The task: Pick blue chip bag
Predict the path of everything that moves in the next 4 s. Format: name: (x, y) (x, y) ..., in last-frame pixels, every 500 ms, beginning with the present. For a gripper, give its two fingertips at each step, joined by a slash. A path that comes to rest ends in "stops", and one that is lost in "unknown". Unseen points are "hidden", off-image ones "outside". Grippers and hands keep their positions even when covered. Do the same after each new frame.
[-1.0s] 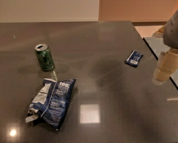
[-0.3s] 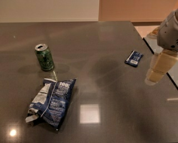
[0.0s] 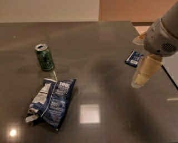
blue chip bag: (52, 102) (52, 102) (52, 102) (52, 102) (52, 102) (50, 99) (53, 95) (59, 90) (66, 80)
robot gripper: (135, 87)/(133, 41) (113, 94)/(112, 48) (92, 102)/(89, 54) (76, 110)/(72, 63) (66, 115)/(58, 70) (61, 107)/(57, 79) (63, 96)/(60, 78) (67, 84)/(66, 73) (74, 71)/(74, 63)

